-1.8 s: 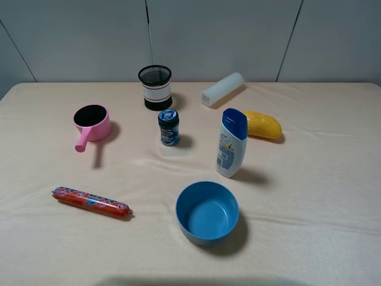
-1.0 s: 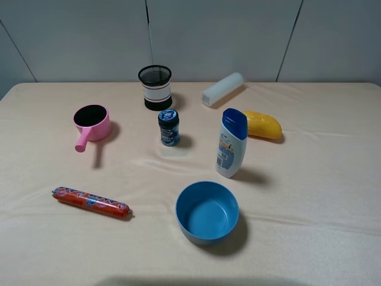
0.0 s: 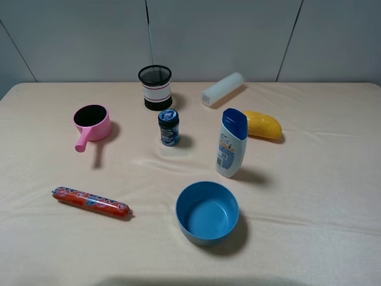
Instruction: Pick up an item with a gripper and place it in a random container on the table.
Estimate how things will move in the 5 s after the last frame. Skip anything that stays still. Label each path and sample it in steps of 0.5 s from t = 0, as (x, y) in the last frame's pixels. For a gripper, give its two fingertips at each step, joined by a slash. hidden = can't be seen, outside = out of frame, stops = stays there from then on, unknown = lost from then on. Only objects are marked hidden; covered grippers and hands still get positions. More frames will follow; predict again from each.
black robot gripper: outside outside (0, 89)/(24, 101) (24, 90)/(54, 103) (65, 90)/(105, 105) (104, 94)/(145, 110) (130, 105)/(166, 123) (144, 118)/(177, 139) (149, 127)/(178, 147) (154, 128)/(180, 147) (157, 130)/(179, 145)

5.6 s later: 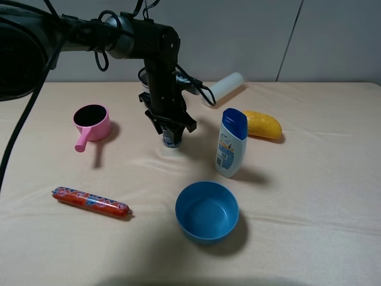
small blue gum jar: (171, 129) (174, 113) (177, 78) (144, 70) (111, 64) (82, 65) (78, 76) (78, 91) (83, 104) (83, 105) (86, 115)
black robot gripper: (161, 132)/(177, 143) (164, 117)/(180, 128) (164, 83)/(183, 93) (131, 74)/(151, 84) (98, 69)/(119, 77) (71, 72)/(92, 78) (67, 82)/(88, 89) (67, 96)/(87, 103) (72, 108)/(91, 115) (72, 109)/(91, 116) (66, 107)/(98, 118)

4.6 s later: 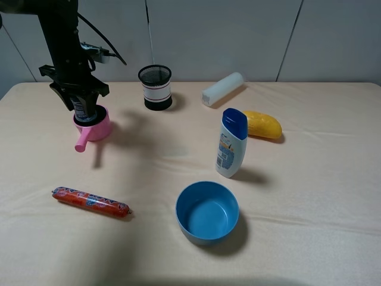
small blue gum jar: (83, 105) (87, 118) stops
black robot gripper: (72, 109)/(91, 116) (65, 106)/(100, 118) (63, 103)/(101, 117) (52, 79)/(93, 93) (35, 83)/(63, 96) (17, 86)/(33, 99) (0, 89)/(3, 101) outside outside outside outside

